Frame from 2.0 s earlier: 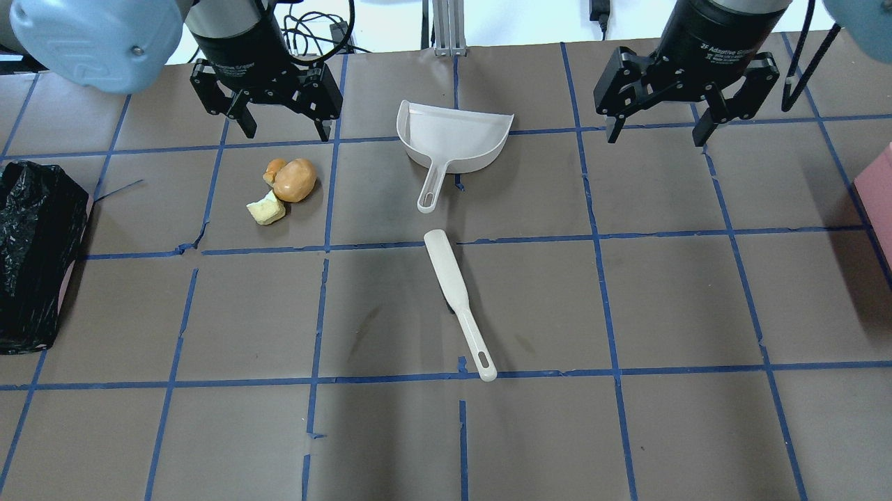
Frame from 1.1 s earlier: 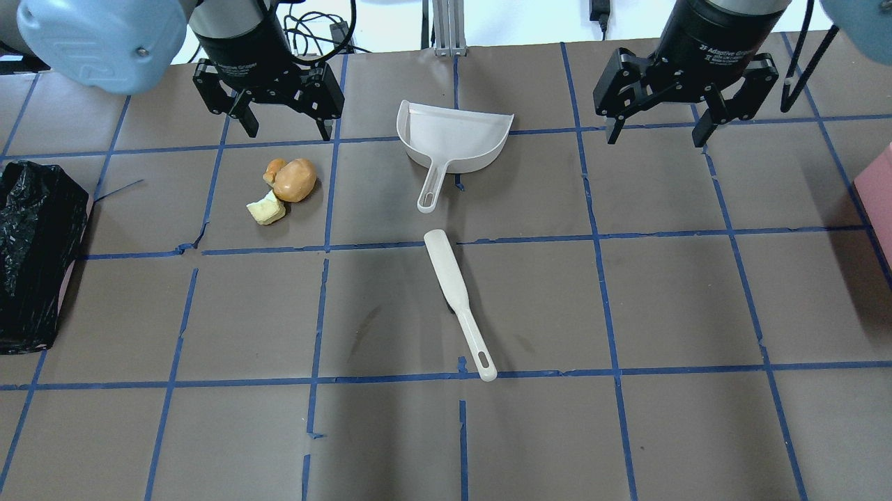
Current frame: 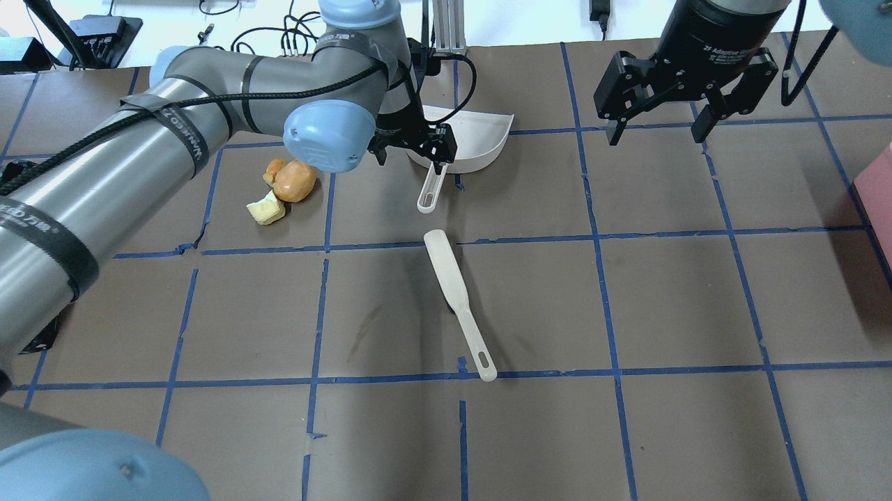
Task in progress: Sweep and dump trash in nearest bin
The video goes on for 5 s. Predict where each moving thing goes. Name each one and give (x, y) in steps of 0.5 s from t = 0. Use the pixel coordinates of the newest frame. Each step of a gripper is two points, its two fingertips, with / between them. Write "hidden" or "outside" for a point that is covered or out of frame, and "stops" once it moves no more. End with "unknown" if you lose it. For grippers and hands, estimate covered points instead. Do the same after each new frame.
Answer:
white dustpan: (452, 143) (452, 143) (452, 143) (452, 143) (457, 143) (443, 126) (420, 99) (386, 89) (323, 103) (245, 127) (198, 170)
robot's left gripper: (390, 163)/(441, 171) (406, 185)/(455, 195) (410, 192)/(456, 204) (417, 196)/(453, 205) (429, 195)/(445, 199) (409, 176)/(426, 179) (376, 140)/(394, 142) (310, 126)/(327, 130) (222, 127)/(238, 135) (148, 148)/(159, 160) (90, 185)/(94, 200)
robot's right gripper: (614, 139)/(693, 137) (613, 139)/(692, 137) (614, 139)/(693, 137) (596, 181)/(672, 177) (510, 263)/(576, 250) (481, 318)/(537, 300) (465, 349)/(515, 326) (464, 356)/(507, 334) (464, 364)/(504, 343) (472, 361)/(495, 349) (476, 357)/(490, 349)

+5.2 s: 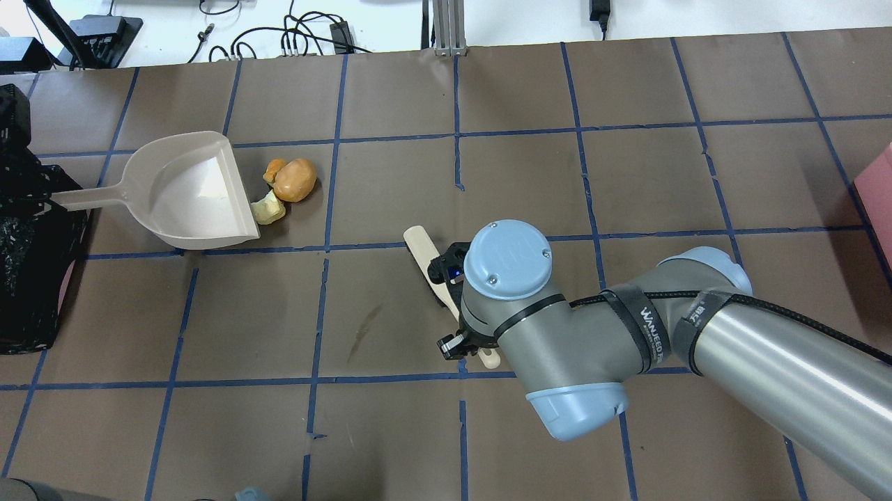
white dustpan: (177, 192) (163, 203) (158, 209) (175, 204) (187, 201) stops
white hand brush: (449, 292) (453, 262) (435, 235) (366, 216) (305, 200) (261, 202) (236, 212) (242, 207) (250, 202) (259, 195) (258, 191)
round orange-brown bun: (294, 181) (294, 181) (294, 181) hidden hidden hidden hidden hidden hidden hidden (205, 210)
small crusty bread piece: (275, 171) (275, 171) (275, 171) hidden hidden hidden hidden hidden hidden hidden (192, 176)
robot's left gripper: (70, 202)/(72, 218) (57, 214)/(56, 230) (56, 210)/(54, 226) (79, 195)/(77, 210) (100, 197)/(97, 212) stops
robot's right gripper: (474, 348)/(489, 340) (465, 316)/(482, 312) (446, 286)/(464, 288) (379, 253)/(395, 258) (329, 247)/(341, 254) (278, 251)/(291, 258) (259, 263)/(272, 269) (262, 258)/(276, 263) (265, 251)/(280, 251) (269, 251)/(284, 244) (262, 245)/(275, 237)

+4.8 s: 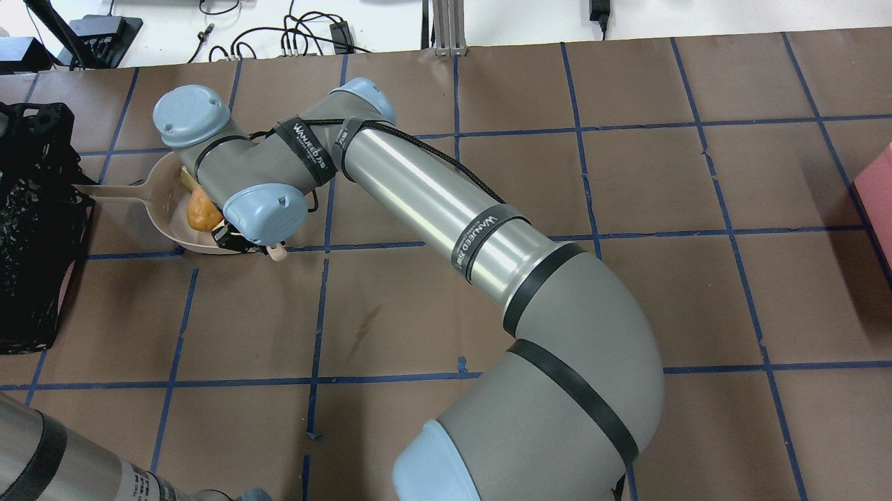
white dustpan: (190, 199) (192, 198) (195, 197) (200, 196) (203, 193) (200, 190) (193, 186) (188, 182) (154, 172) (104, 158) (28, 135)
white hand brush: (261, 192) (254, 188) (258, 181) (277, 168) (326, 131) (407, 157) (435, 219) (428, 273) (427, 285) (440, 279) (453, 292)
round orange-brown bun: (206, 210) (203, 210) (205, 209) (210, 207) (213, 205) (209, 202) (203, 197) (199, 192) (168, 181) (120, 167) (36, 141)
pale yellow food chunk: hidden (238, 234) (240, 231) (243, 226) (246, 221) (242, 216) (238, 210) (235, 203) (207, 189) (163, 171) (82, 138)
small crusty bread piece: (192, 177) (190, 176) (193, 175) (198, 174) (199, 172) (193, 170) (184, 168) (177, 165) (143, 157) (91, 145) (6, 125)
robot's left gripper: (101, 194)/(99, 209) (102, 195)/(100, 210) (105, 195)/(103, 209) (112, 195)/(111, 210) (114, 195)/(114, 210) (109, 196)/(109, 210) (101, 195)/(102, 209) (94, 192)/(96, 206) (76, 191)/(78, 204) (3, 186)/(7, 199) outside
robot's right gripper: (266, 247)/(279, 239) (257, 244)/(271, 236) (259, 240)/(274, 234) (280, 222)/(295, 217) (346, 180)/(363, 177) (418, 217)/(435, 215) (449, 278)/(467, 278) (438, 331)/(456, 332) (427, 350)/(444, 348) (438, 331)/(456, 329) (451, 342)/(469, 341)

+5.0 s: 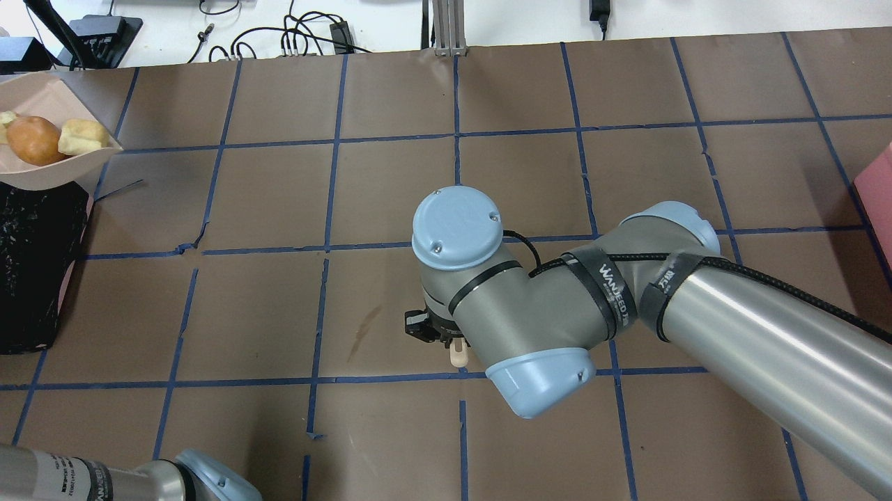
white dustpan: (31, 134) (4, 153) hidden hidden hidden hidden hidden hidden hidden (12, 148) (71, 114)
white hand brush: (453, 291) (459, 298) (460, 302) (462, 308) (465, 311) stops
robot's right gripper: (451, 342)/(468, 341) (457, 355)/(474, 354) (457, 360)/(474, 360) (457, 362)/(474, 361) (445, 363)/(482, 362) (438, 363)/(487, 361) (437, 322)/(495, 320) (490, 252)/(556, 248) (593, 184)/(667, 181) (613, 176)/(690, 172) (620, 181)/(699, 176)

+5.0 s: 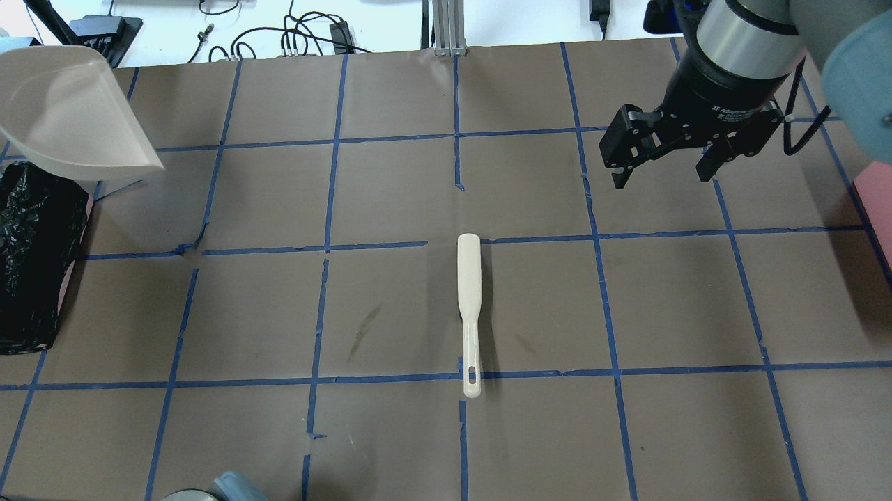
white dustpan: (63, 114) (160, 113) (256, 112) (331, 113) (379, 118) (427, 122) (444, 125) (462, 137) (471, 145) (477, 154) (477, 162)
robot's left gripper: outside (86, 111)/(95, 126) (185, 113)/(196, 126) (263, 120)/(278, 130) (328, 137)/(345, 144) (382, 137)/(400, 142) (412, 142)/(431, 146) (438, 158)/(457, 161) (447, 172)/(465, 175) (456, 185)/(475, 189) (450, 198)/(468, 202)

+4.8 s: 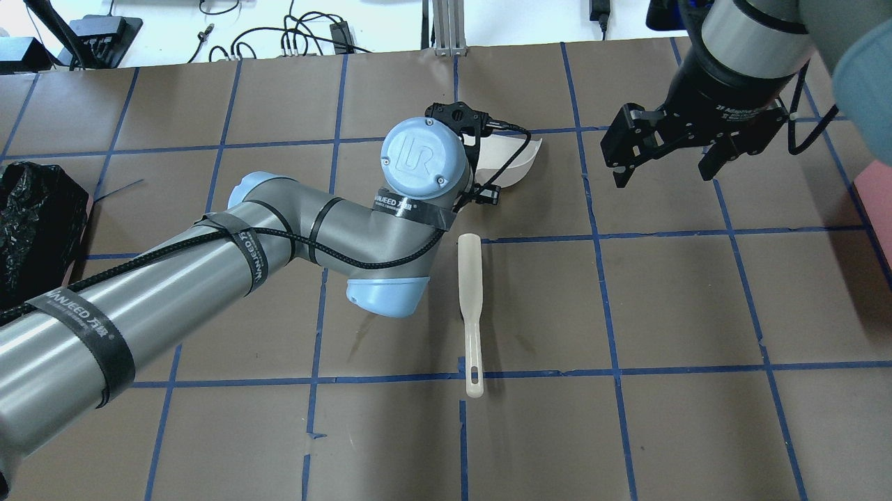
robot's left gripper: (455, 193)/(474, 197) (444, 202)/(463, 206) (446, 205)/(465, 208) (446, 207)/(464, 210) (436, 200)/(472, 206) (392, 180)/(444, 188) (326, 178)/(383, 184) (265, 163)/(332, 168) (210, 151)/(284, 155) (183, 149)/(258, 147) (181, 147)/(256, 142)

